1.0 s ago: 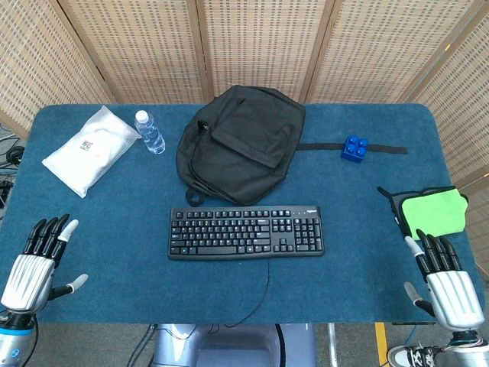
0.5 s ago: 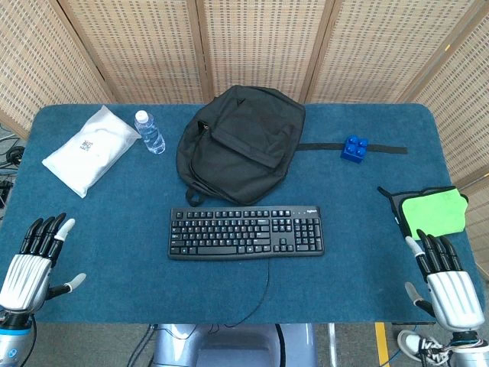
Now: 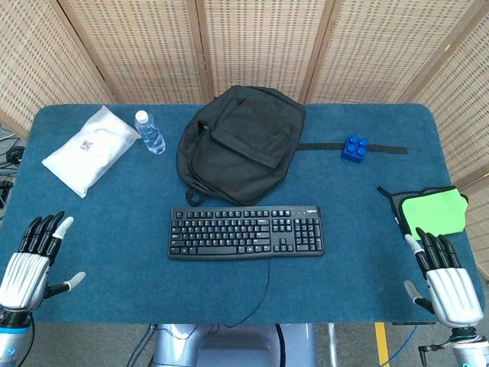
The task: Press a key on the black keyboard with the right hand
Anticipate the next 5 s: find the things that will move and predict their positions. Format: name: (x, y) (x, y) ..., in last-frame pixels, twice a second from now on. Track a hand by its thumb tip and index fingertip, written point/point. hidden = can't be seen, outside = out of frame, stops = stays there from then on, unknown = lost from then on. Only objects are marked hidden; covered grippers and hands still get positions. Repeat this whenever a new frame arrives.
right robot hand: (407, 283)/(407, 236) (390, 273)/(386, 227) (354, 261)/(338, 222) (327, 263)/(309, 229) (314, 262)/(297, 232) (313, 257)/(297, 228) (316, 255)/(299, 225) (316, 255)/(300, 225) (313, 257)/(297, 227) (313, 258)/(297, 227) (324, 252)/(307, 217)

